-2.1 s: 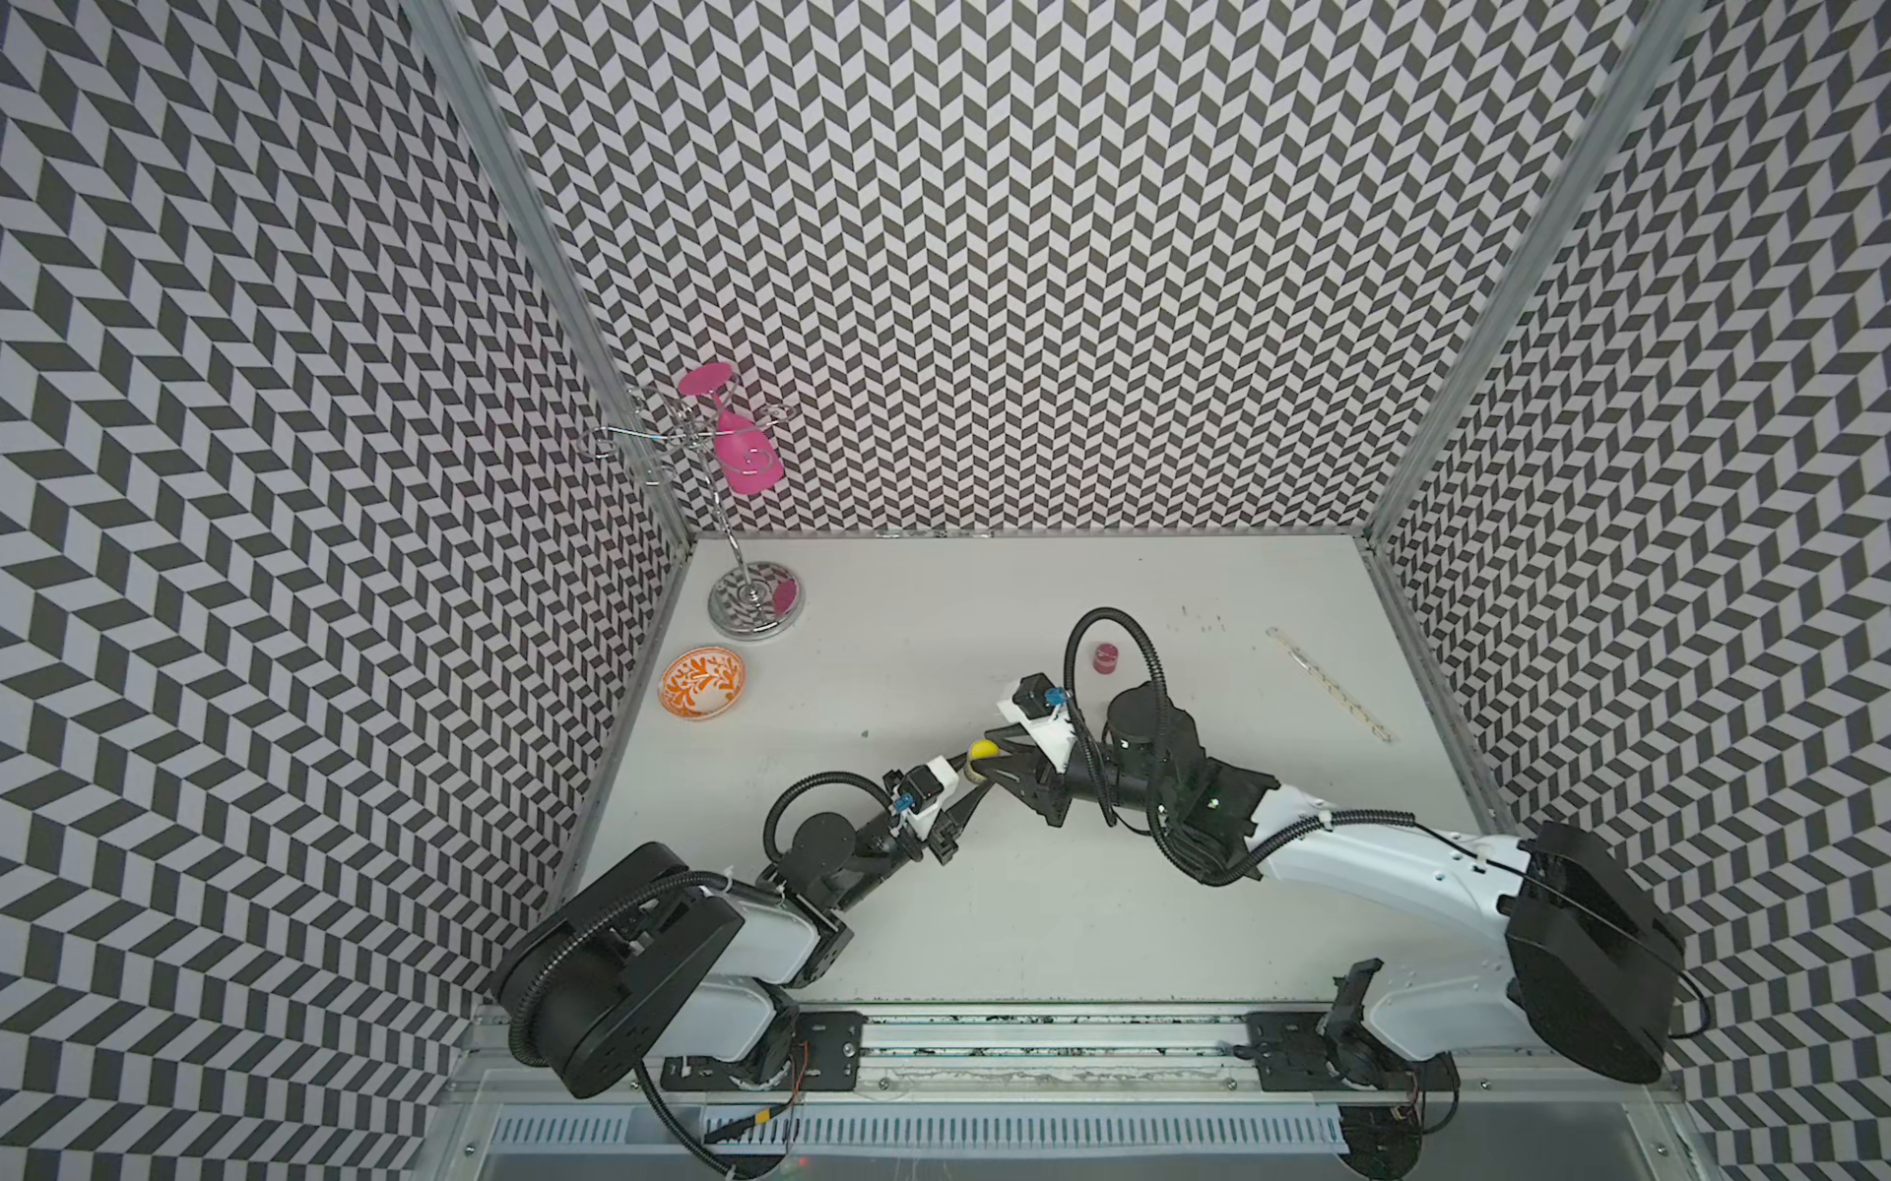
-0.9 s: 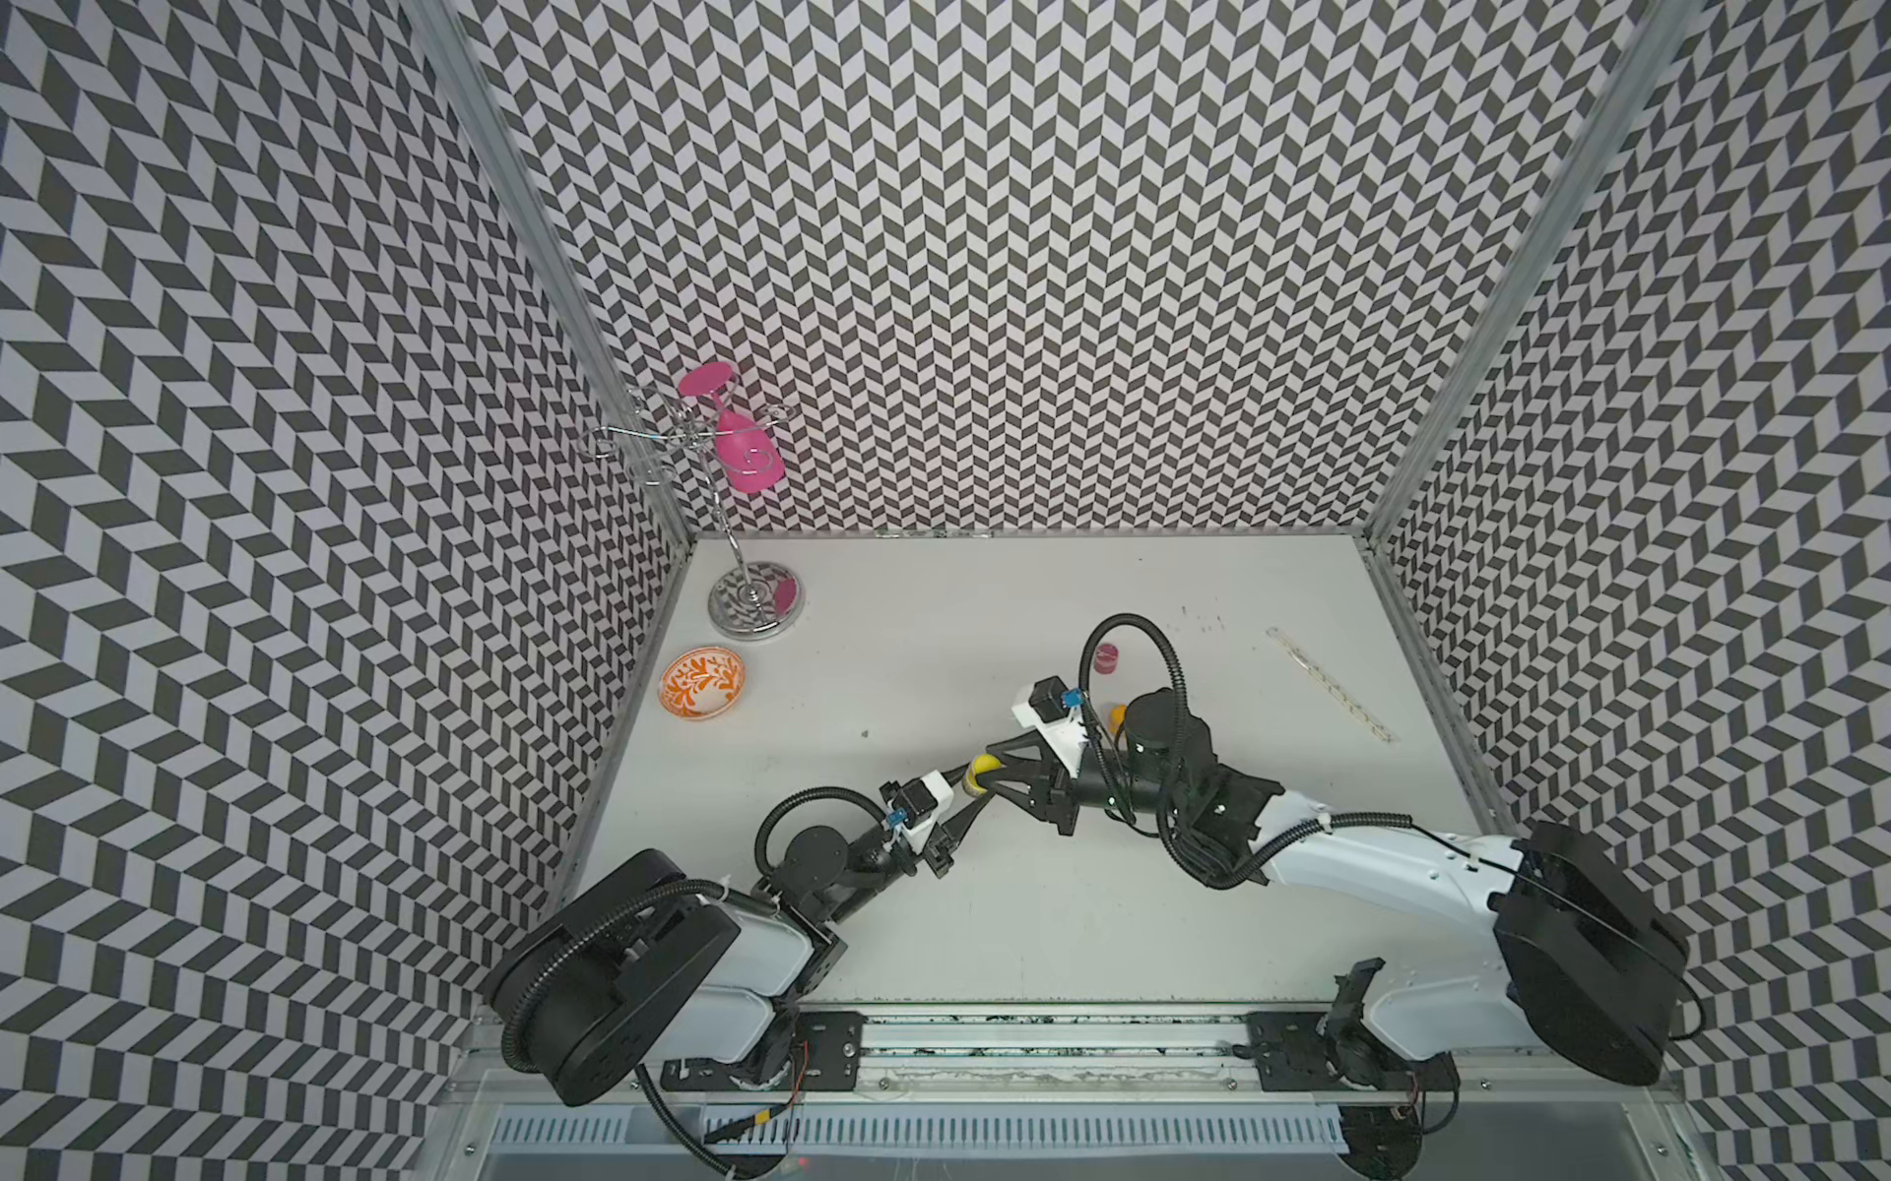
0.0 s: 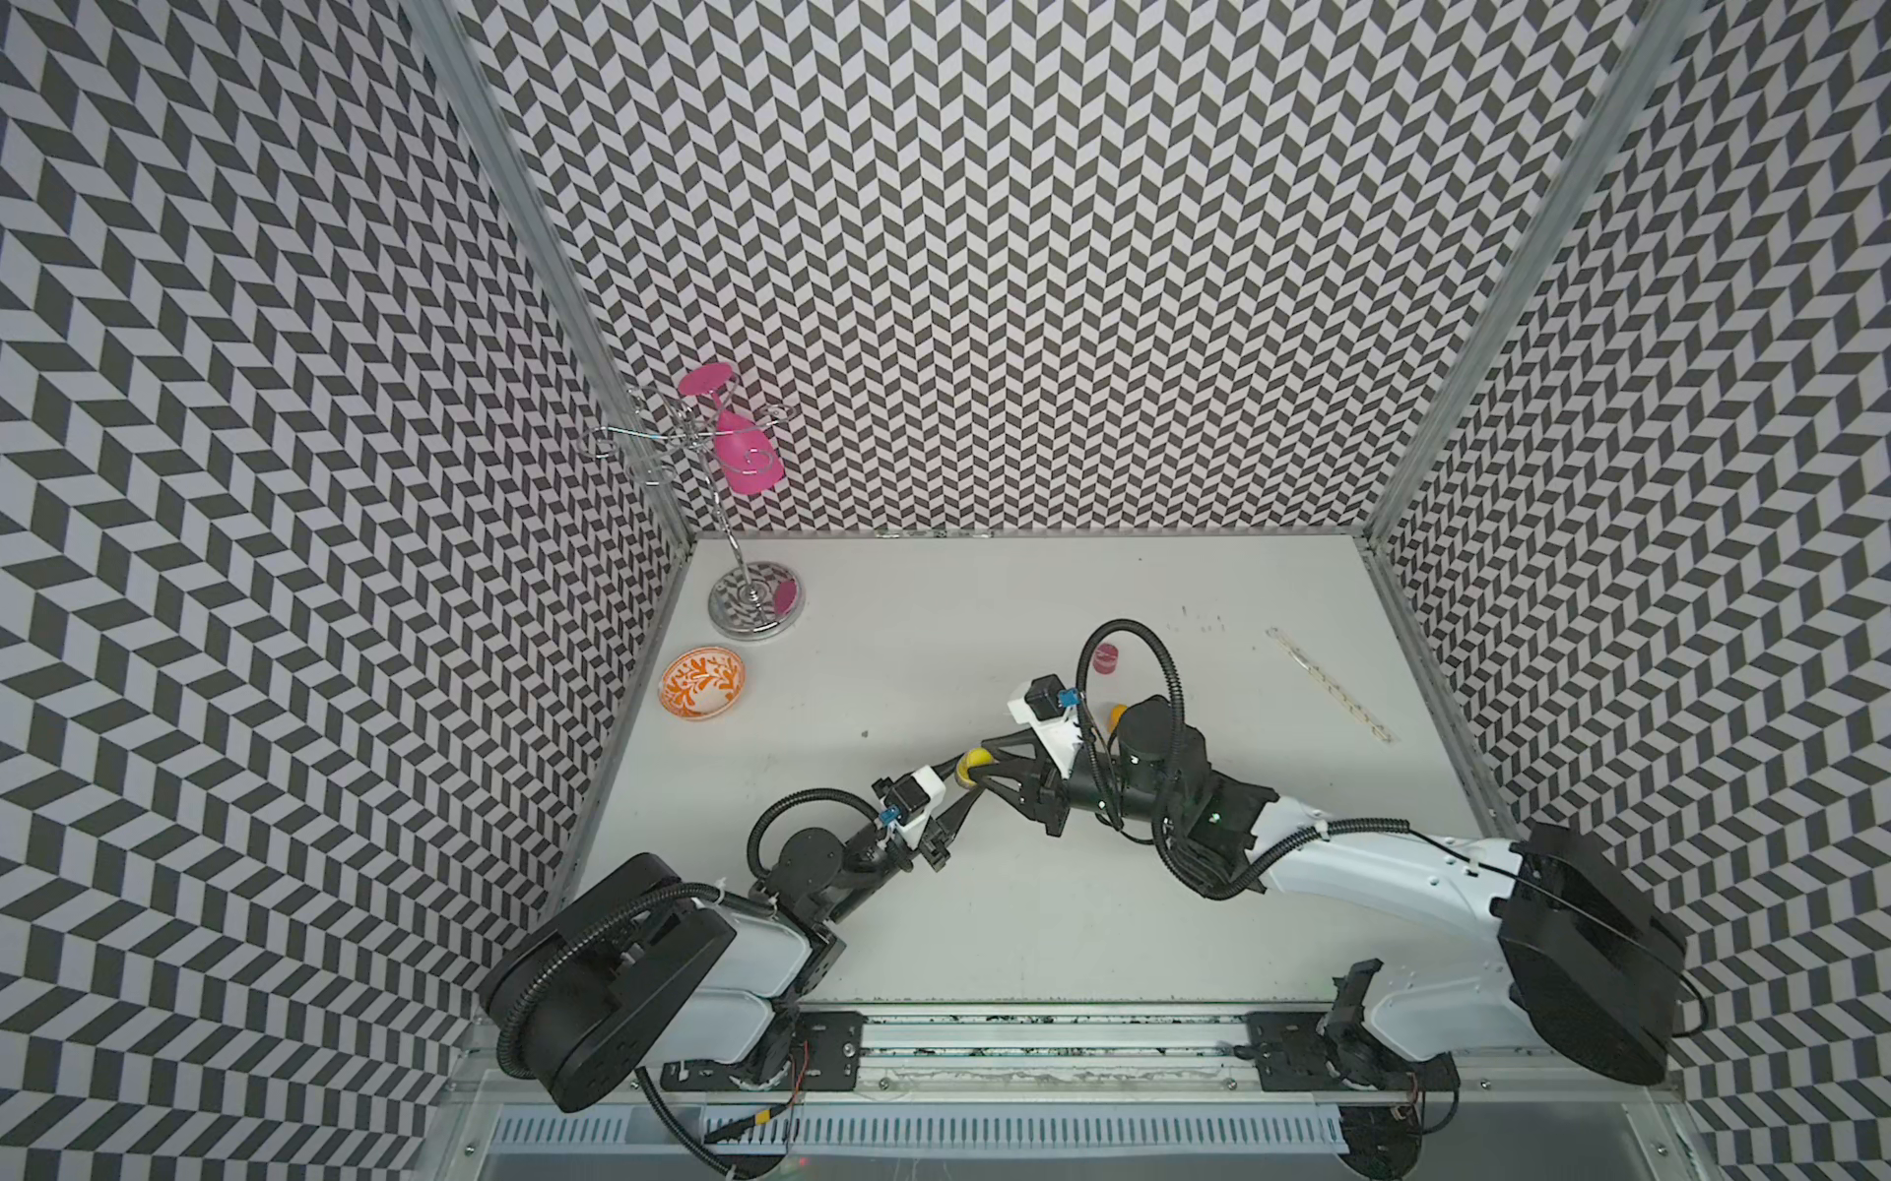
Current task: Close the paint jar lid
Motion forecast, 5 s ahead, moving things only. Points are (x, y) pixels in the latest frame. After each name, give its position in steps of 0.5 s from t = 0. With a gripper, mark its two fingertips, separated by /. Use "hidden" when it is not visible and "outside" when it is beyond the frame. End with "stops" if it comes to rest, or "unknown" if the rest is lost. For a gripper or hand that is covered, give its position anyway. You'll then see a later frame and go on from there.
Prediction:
yellow paint jar: (972, 765) (970, 762) (973, 775) (963, 777) (948, 762) (948, 750) (958, 733) (1003, 758) (1039, 814) stops
yellow jar lid: (975, 759) (971, 759) (976, 772) (965, 774) (948, 759) (948, 747) (958, 730) (1003, 755) (1039, 814) stops
robot's left gripper: (973, 757)/(991, 778) (970, 755)/(988, 776) (979, 771)/(994, 793) (953, 769)/(971, 787) (927, 758)/(947, 773) (941, 750)/(962, 766) (950, 734)/(971, 751) (998, 739)/(1015, 761) (1054, 814)/(1057, 846) stops
robot's right gripper: (970, 772)/(979, 753) (961, 771)/(973, 750) (969, 788)/(980, 767) (950, 785)/(964, 769) (927, 768)/(944, 762) (932, 772)/(968, 760) (987, 813)/(1030, 795) (1074, 764)/(1121, 730) (1060, 834)/(1072, 769) (1049, 863)/(1051, 804) (1041, 842)/(1043, 805)

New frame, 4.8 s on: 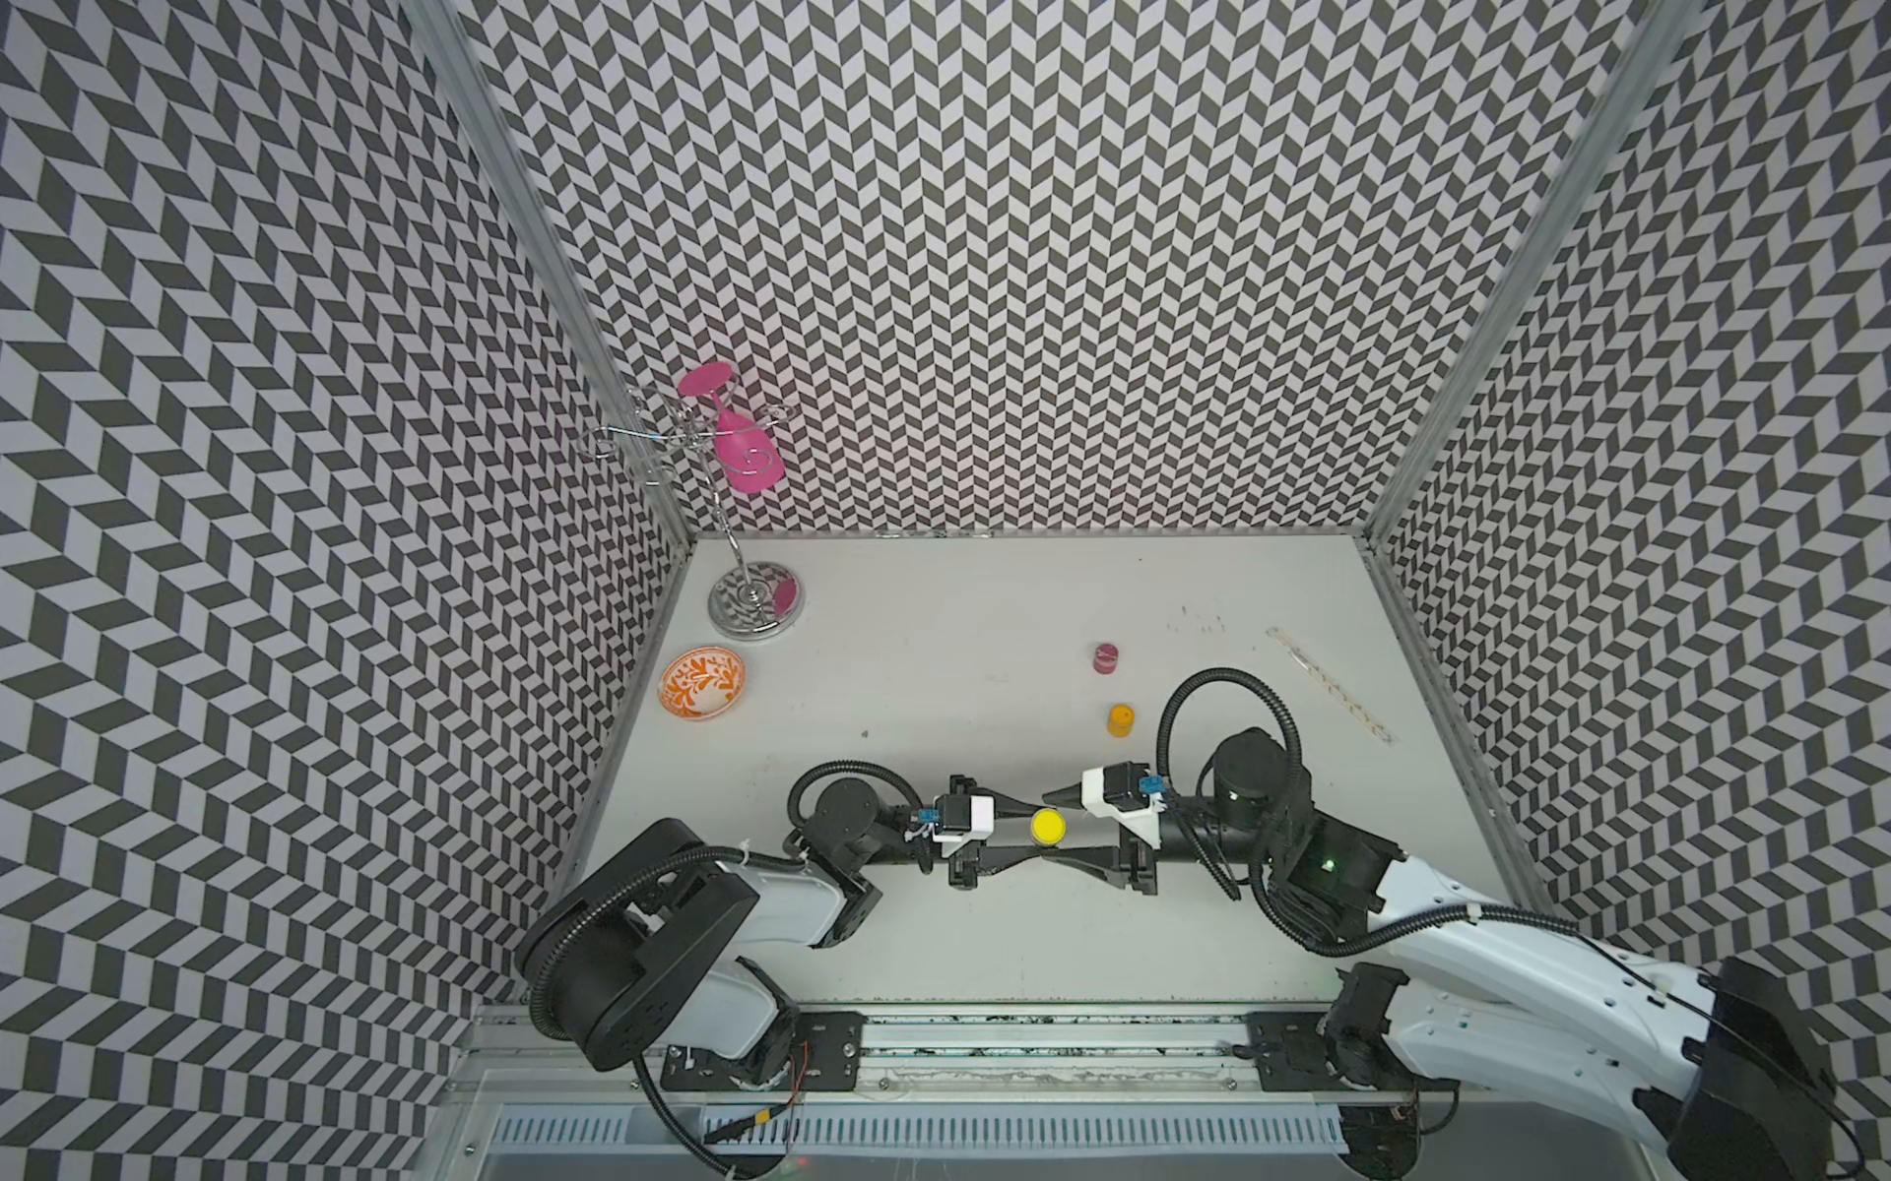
yellow paint jar: (1046, 827) (1043, 818) (1030, 790) (1018, 766) (1011, 760) (1008, 745) (1029, 784) (1048, 830) stops
yellow jar lid: (1046, 827) (1043, 818) (1030, 788) (1018, 763) (1011, 757) (1008, 742) (1029, 781) (1048, 828) stops
robot's left gripper: (1058, 815)/(1059, 846) (1056, 811)/(1058, 842) (1048, 791)/(1053, 820) (1017, 753)/(1032, 776) (998, 749)/(1016, 769) (1006, 737)/(1024, 757) (1031, 746)/(1046, 772) (1062, 827)/(1063, 859) stops
robot's right gripper: (1041, 853)/(1043, 803) (1036, 834)/(1039, 805) (1025, 807)/(1034, 781) (999, 767)/(1017, 751) (985, 762)/(1011, 749) (1005, 788)/(1064, 762) (1113, 746)/(1174, 722) (1088, 857)/(1106, 780) (1058, 874)/(1059, 804) (1049, 878)/(1048, 818) (1042, 857)/(1044, 824)

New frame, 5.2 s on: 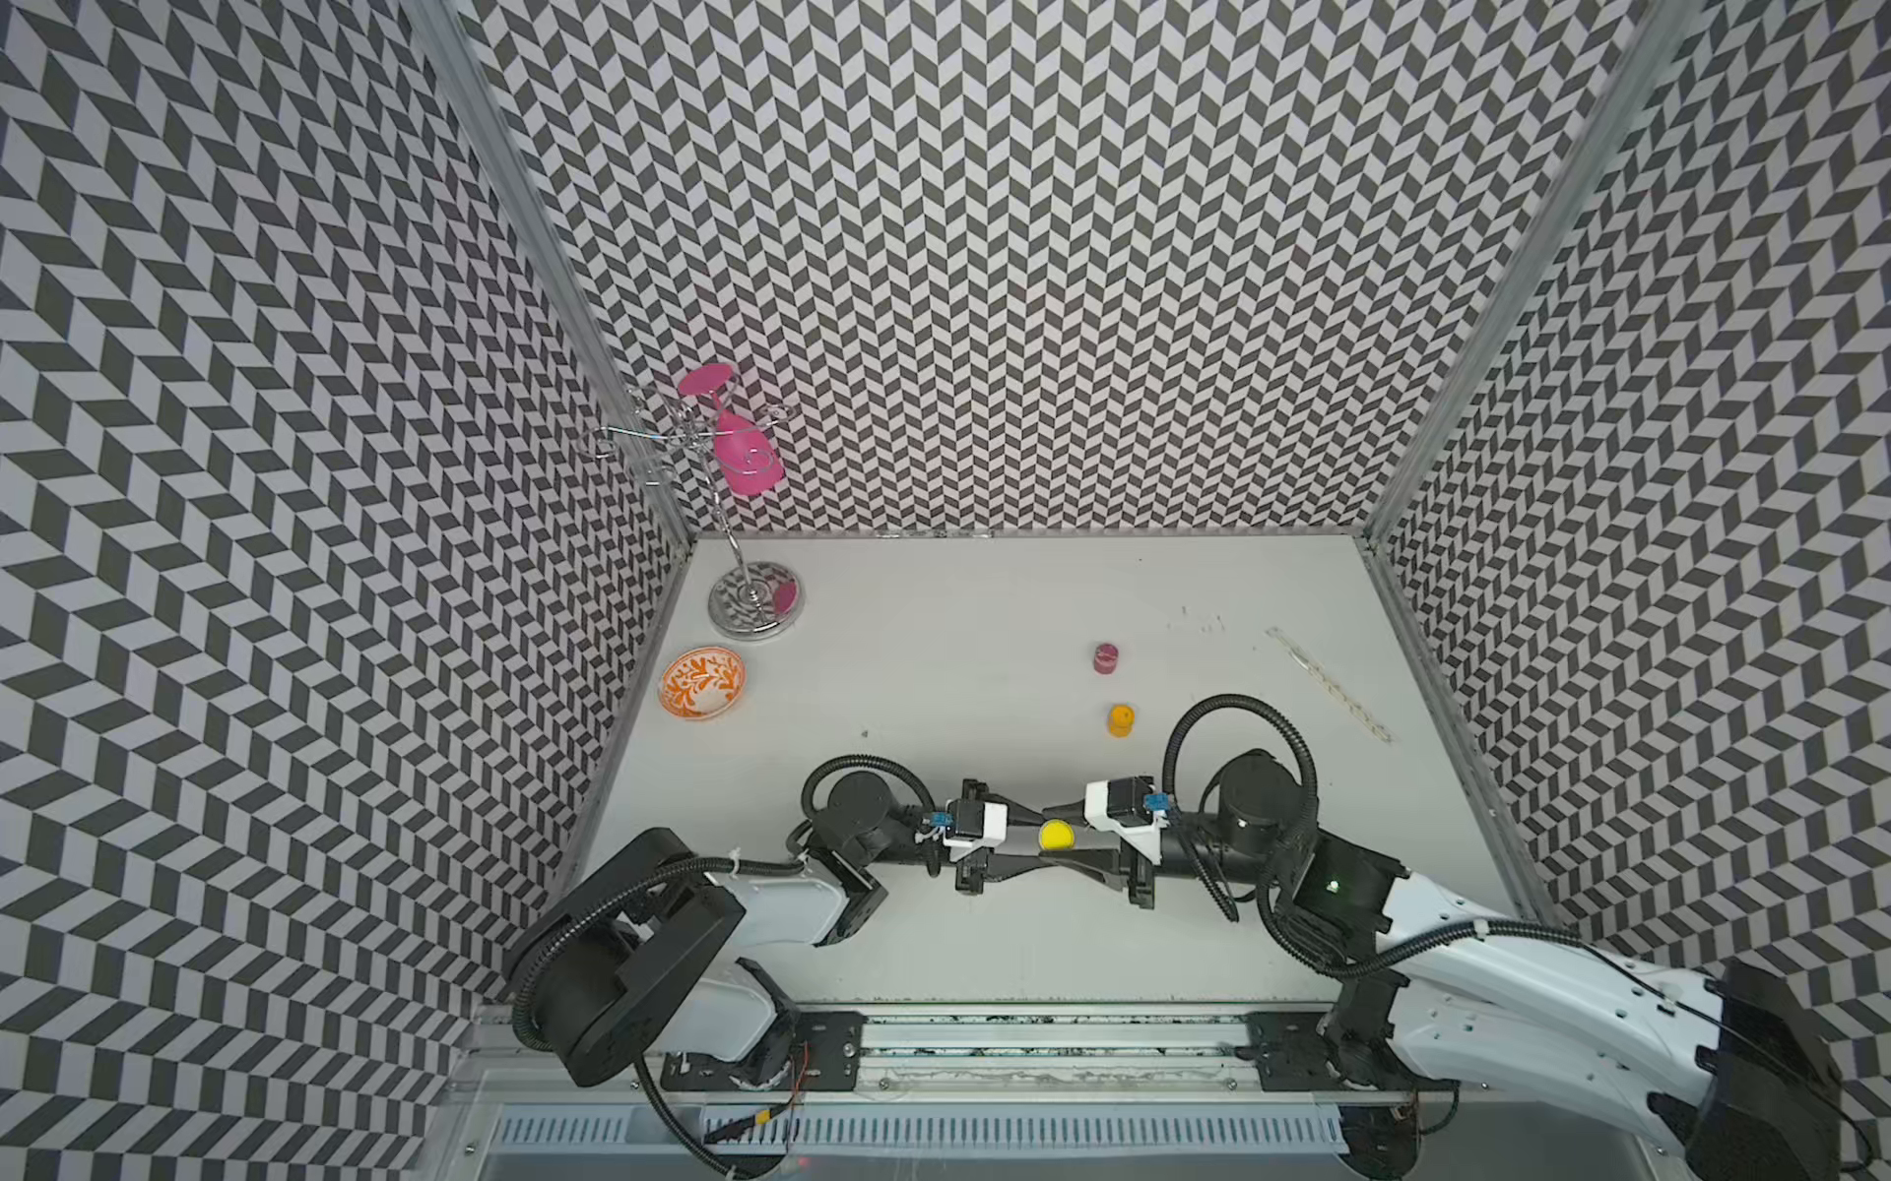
yellow paint jar: (1055, 836) (1034, 797) (1015, 767) (986, 740) (990, 753) (1039, 825) (1047, 853) (1049, 852) (1049, 848) (1046, 831) (1010, 799)
yellow jar lid: (1055, 836) (1034, 794) (1015, 764) (986, 737) (990, 751) (1039, 825) (1047, 853) (1049, 852) (1049, 848) (1046, 831) (1010, 797)
robot's left gripper: (1070, 827)/(1069, 858) (1040, 783)/(1052, 811) (1001, 751)/(1021, 772) (979, 730)/(1001, 747) (981, 720)/(1002, 740) (1054, 814)/(1058, 846) (1062, 841)/(1060, 874) (1062, 842)/(1060, 875) (1064, 839)/(1062, 872) (1061, 823)/(1062, 855) (1006, 784)/(1022, 810)
robot's right gripper: (1040, 849)/(1043, 817) (1019, 801)/(1034, 776) (998, 763)/(1019, 753) (1004, 778)/(1057, 762) (1084, 792)/(1138, 764) (1059, 836)/(1083, 765) (1046, 883)/(1046, 816) (1040, 882)/(1039, 821) (1038, 871)/(1037, 829) (1036, 845)/(1039, 813) (996, 808)/(1011, 784)

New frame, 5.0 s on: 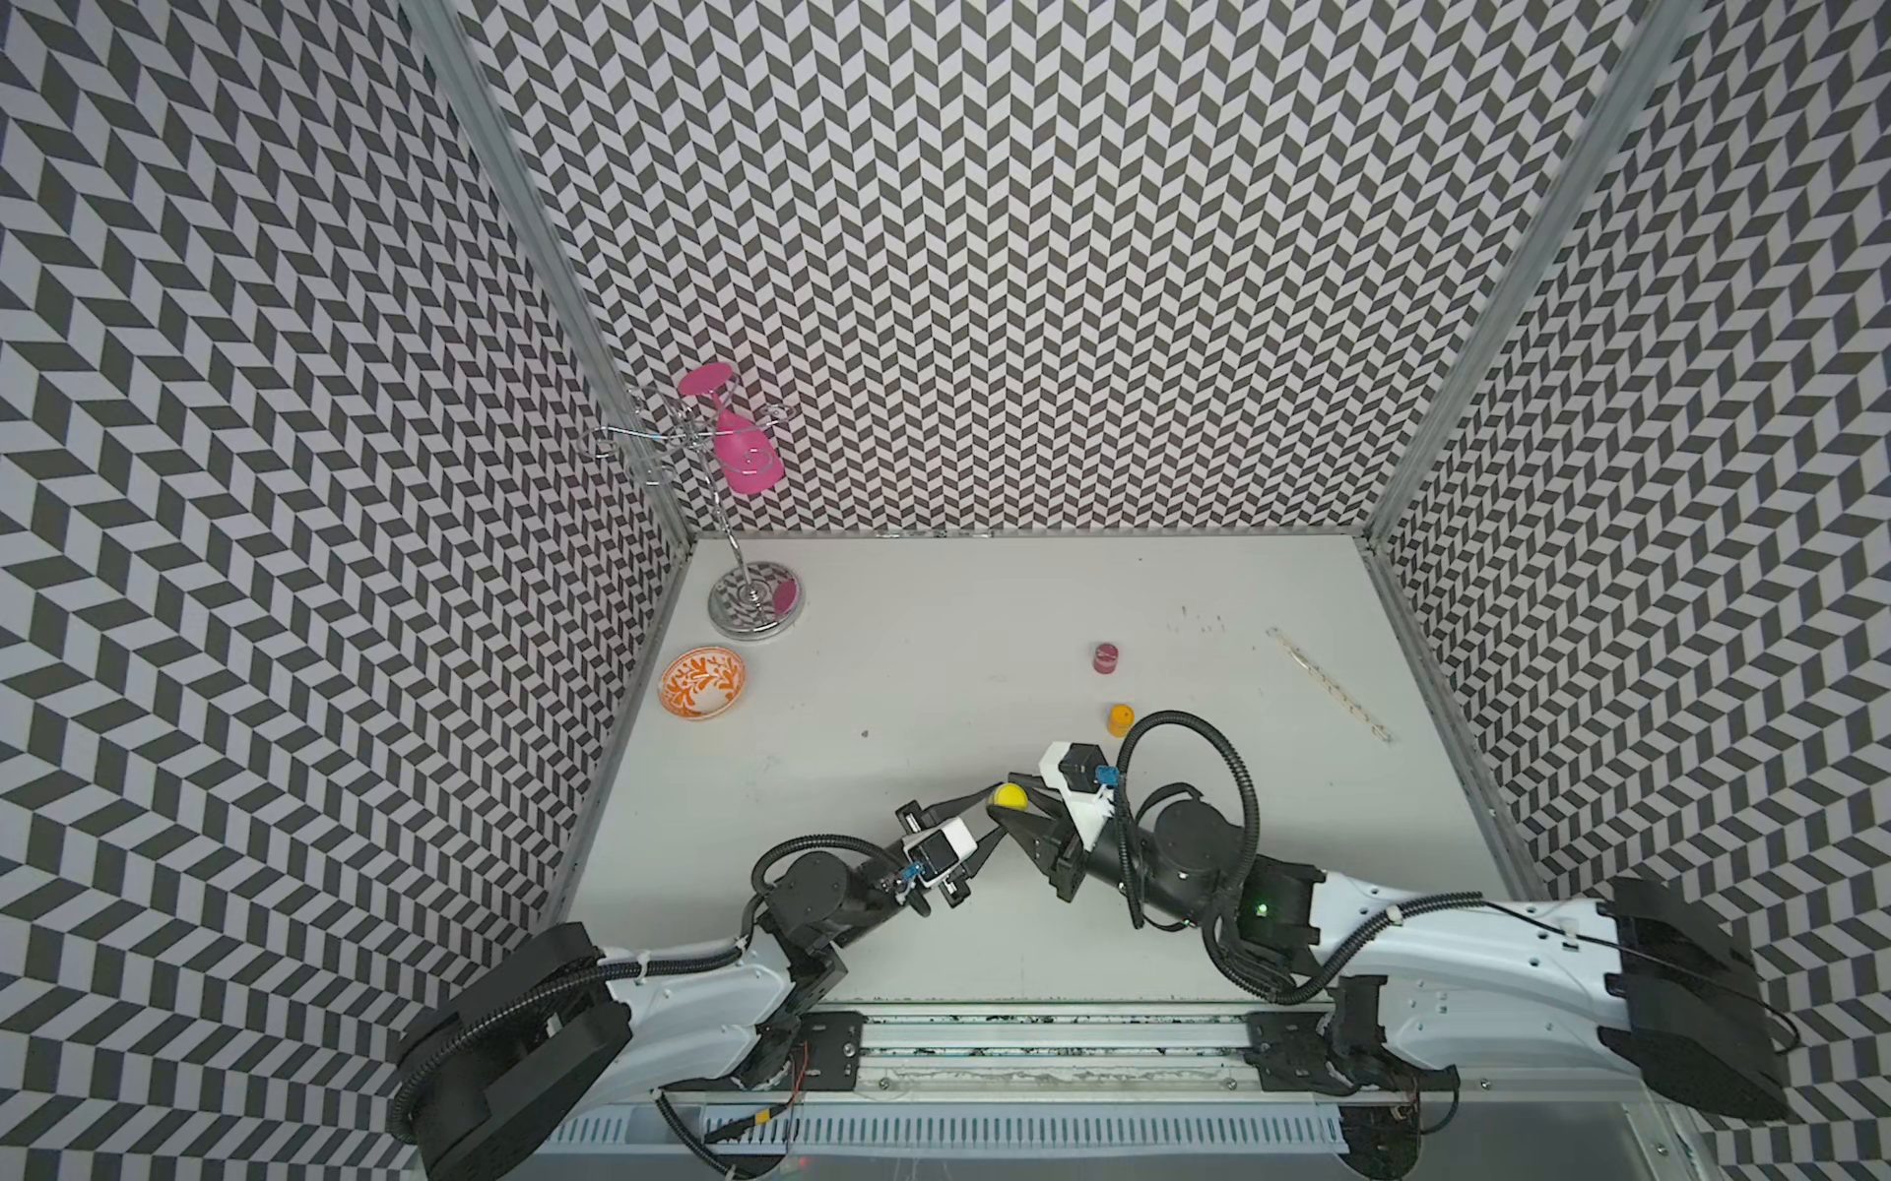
yellow paint jar: (1008, 797) (981, 767) (941, 720) (1044, 799) (1054, 830) (1064, 859) (1058, 837) (1051, 814) (1049, 813) (1038, 806) (1014, 788)
yellow jar lid: (1008, 794) (981, 764) (941, 717) (1044, 796) (1054, 829) (1064, 859) (1058, 834) (1051, 811) (1049, 810) (1038, 803) (1014, 785)
robot's left gripper: (1002, 781)/(1019, 807) (969, 757)/(989, 776) (924, 703)/(949, 715) (1052, 792)/(1059, 821) (1073, 850)/(1069, 882) (1073, 849)/(1069, 881) (1069, 825)/(1070, 857) (1052, 797)/(1058, 827) (1053, 799)/(1059, 830) (1053, 797)/(1059, 827) (1009, 773)/(1026, 797)
robot's right gripper: (992, 805)/(1008, 782) (968, 772)/(990, 764) (1016, 822)/(1072, 802) (1067, 807)/(1105, 748) (1040, 878)/(1047, 817) (1042, 876)/(1046, 833) (1041, 841)/(1043, 831) (1024, 845)/(1035, 803) (1038, 828)/(1058, 777) (1034, 821)/(1045, 793) (1001, 791)/(1019, 773)

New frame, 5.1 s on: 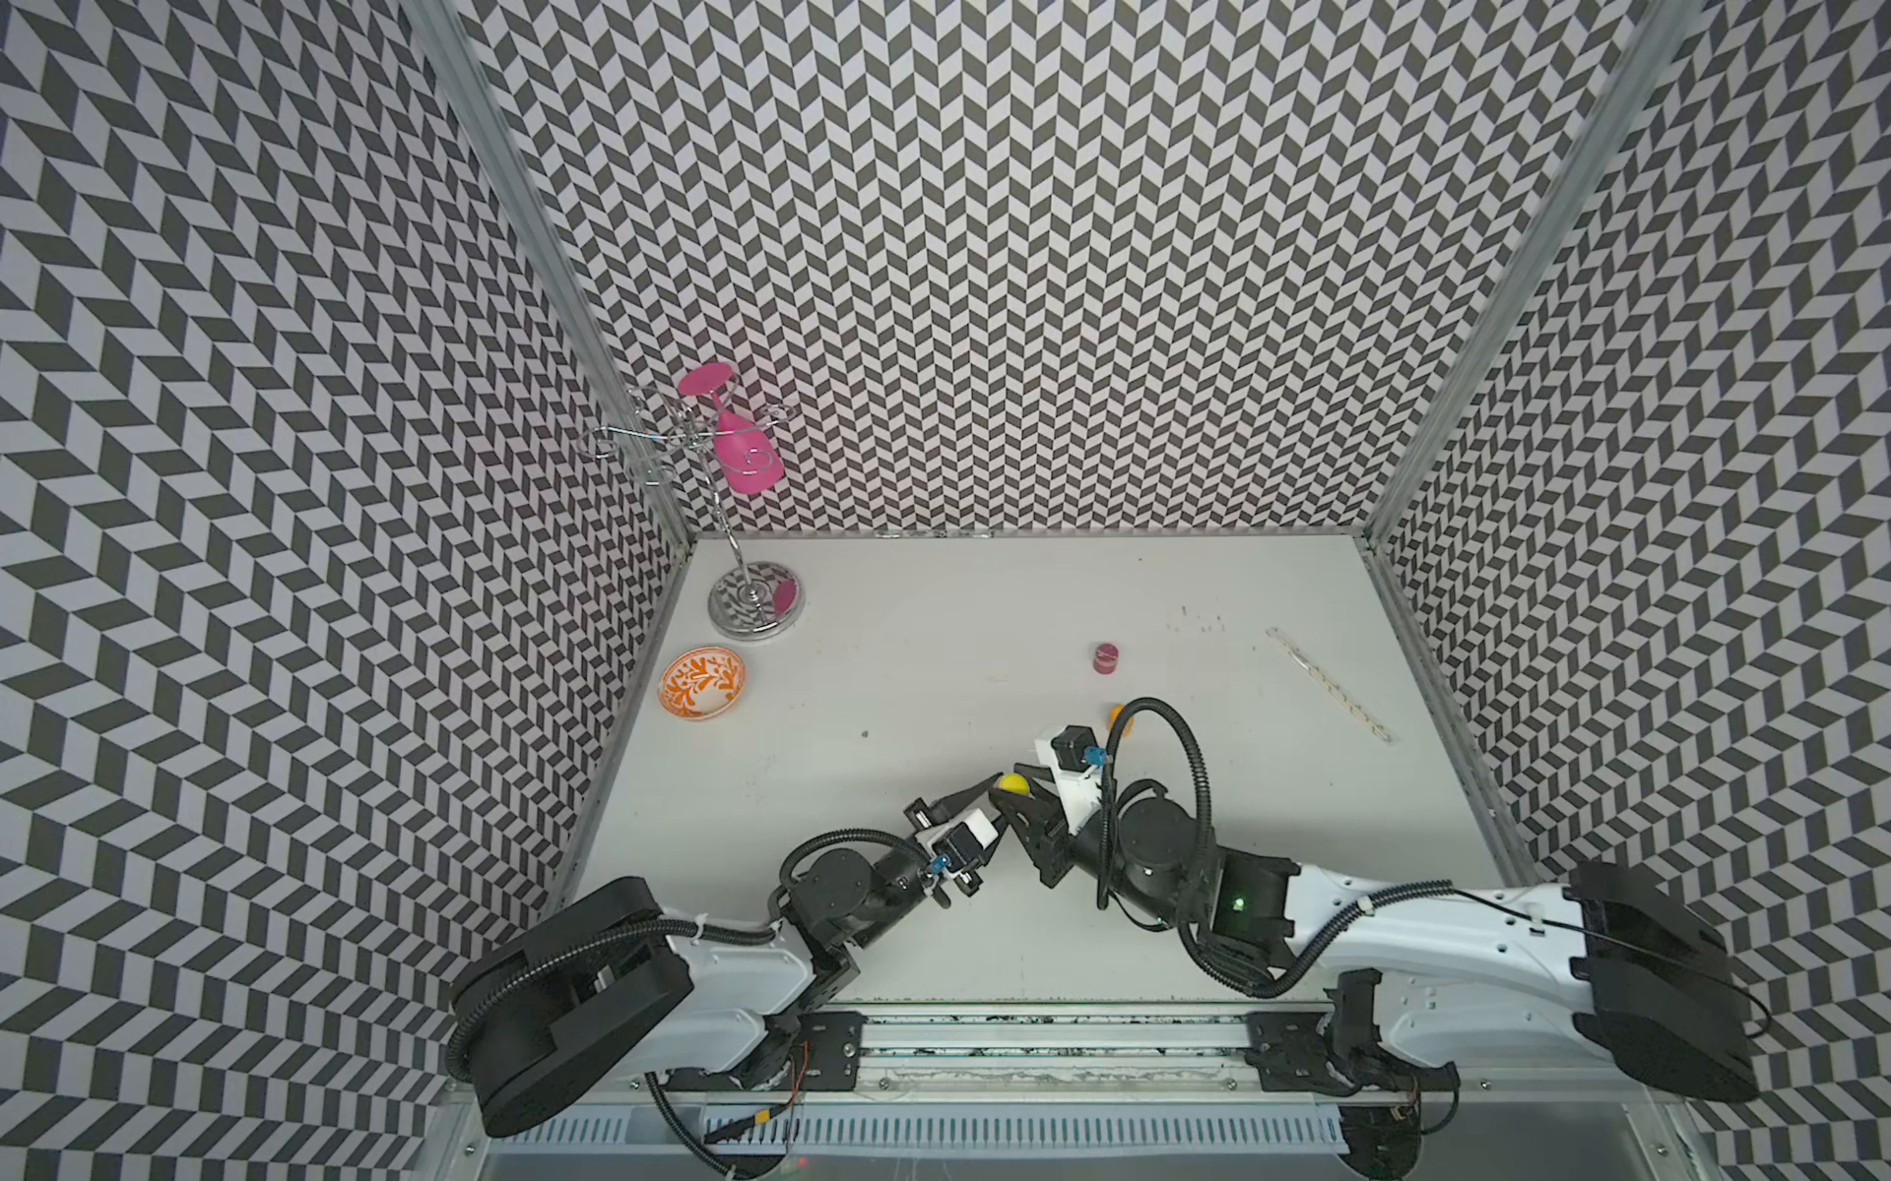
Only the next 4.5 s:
yellow paint jar: (1011, 785) (992, 762) (981, 729) (1056, 826) (1065, 849) (1073, 868) (1073, 864) (1071, 850) (1046, 812) hidden
yellow jar lid: (1011, 782) (992, 760) (981, 726) (1056, 824) (1065, 848) (1073, 868) (1073, 864) (1071, 850) (1046, 809) hidden
robot's left gripper: (1001, 771)/(1019, 794) (961, 740)/(983, 756) (973, 719)/(995, 736) (1078, 835)/(1079, 867) (1079, 853)/(1078, 886) (1080, 853)/(1078, 886) (1081, 850)/(1080, 882) (1078, 829)/(1080, 861) (1032, 798)/(1046, 825) (997, 768)/(1022, 798)
robot's right gripper: (993, 789)/(1013, 773) (984, 792)/(1030, 775) (1059, 816)/(1124, 776) (1072, 893)/(1103, 801) (1045, 892)/(1057, 839) (1047, 887)/(1059, 838) (1046, 878)/(1054, 845) (1043, 857)/(1055, 826) (1013, 804)/(1032, 784) (1006, 769)/(1029, 758)

